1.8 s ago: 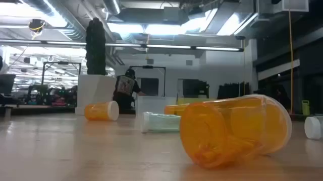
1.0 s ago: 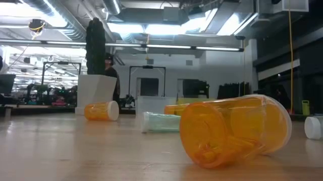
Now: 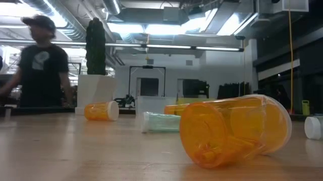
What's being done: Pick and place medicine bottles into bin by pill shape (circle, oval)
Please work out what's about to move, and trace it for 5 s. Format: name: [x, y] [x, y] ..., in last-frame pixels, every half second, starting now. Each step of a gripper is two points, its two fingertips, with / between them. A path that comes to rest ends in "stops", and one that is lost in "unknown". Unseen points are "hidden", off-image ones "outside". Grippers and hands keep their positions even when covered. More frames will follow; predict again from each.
robot's left gripper: outside outside outside outside outside outside [138, 1]/outside outside outside outside outside
robot's right gripper: outside outside outside [234, 8]/[237, 14] [248, 10]/[253, 17] [258, 38]/[261, 47] [219, 25]/[220, 40] [187, 51]/[191, 61] [158, 79]/[162, 84] [137, 99]/[144, 102] [132, 99]/[140, 101]

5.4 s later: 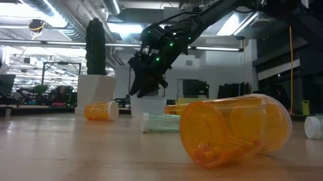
robot's left gripper: outside outside outside outside outside outside outside outside [106, 47]/[103, 39] [106, 83]/[98, 82] [105, 99]/[96, 99]
robot's right gripper: [130, 95]/[138, 97] [151, 65]/[157, 69] [214, 41]/[216, 47] [256, 69]/[260, 74] [259, 83]/[266, 85] [255, 83]/[262, 84] stops

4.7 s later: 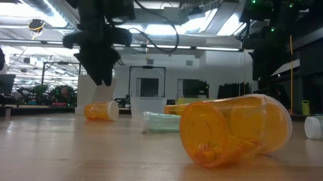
orange pill bottle with white cap: [101, 111] [101, 111] [101, 110] [142, 75] [150, 83] [152, 91] [153, 106] [153, 110] stops
robot's left gripper: [108, 86]/[99, 85] [102, 109]/[92, 110] [105, 117]/[99, 118] [146, 79]/[148, 80] [150, 84]/[155, 83] [153, 94]/[159, 94] [153, 92]/[159, 91] [148, 51]/[151, 46] [137, 4]/outside [99, 3]/outside outside
robot's right gripper: [255, 83]/[262, 84] [254, 82]/[262, 84] [254, 82]/[262, 84] [249, 81]/[257, 82] [249, 81]/[257, 82] [249, 81]/[257, 82] [250, 81]/[257, 83] [250, 82]/[259, 83] [238, 84]/[248, 87] [215, 91]/[220, 97] [205, 111]/[208, 112]

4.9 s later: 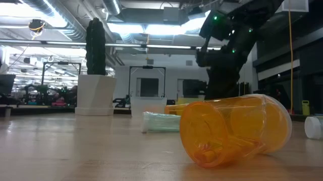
robot's right gripper: [204, 106]/[208, 108] [207, 122]/[209, 122] [206, 124]/[208, 123] [193, 73]/[195, 72] [194, 86]/[197, 86] [200, 78]/[206, 79] [242, 76]/[247, 76] [268, 95]/[276, 93] [265, 109]/[274, 106] [267, 121]/[276, 116] [261, 123]/[269, 122]

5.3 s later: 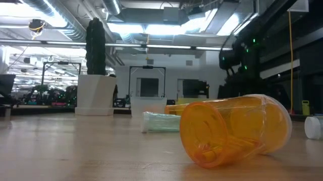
orange pill bottle with white cap: hidden [194, 63] [176, 80] [158, 97] [147, 108] stops
robot's left gripper: outside outside outside outside outside outside outside outside [150, 24]/[151, 18] [168, 84]/[172, 82] [175, 106]/[180, 106]
robot's right gripper: [246, 111]/[252, 112] [185, 62]/[188, 69] [151, 71]/[155, 78] [145, 65]/[150, 73] [159, 50]/[163, 61] [203, 37]/[203, 48] [244, 20]/[243, 31] [272, 37]/[271, 48] [273, 43]/[272, 54] [271, 42]/[269, 53] [270, 40]/[268, 52]

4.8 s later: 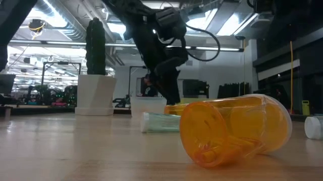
orange pill bottle with white cap: [179, 111] [180, 111] [181, 111] [172, 80] [153, 80] [144, 101] [143, 106] stops
robot's left gripper: [173, 101]/[178, 101] [174, 118]/[179, 119] [178, 119]/[182, 121] [172, 86]/[175, 87] [149, 84]/[152, 84] [142, 86]/[148, 87] [139, 88]/[143, 88] [132, 58]/[134, 57] [98, 44]/[85, 39] [91, 39]/[74, 32] [91, 40]/[75, 33]
robot's right gripper: [270, 40]/[268, 52] [269, 40]/[268, 52] [269, 40]/[268, 52] [269, 39]/[267, 52] [268, 39]/[267, 51] [269, 39]/[267, 51] [268, 40]/[271, 53] [282, 61]/[290, 68] [308, 81]/[322, 81] outside outside

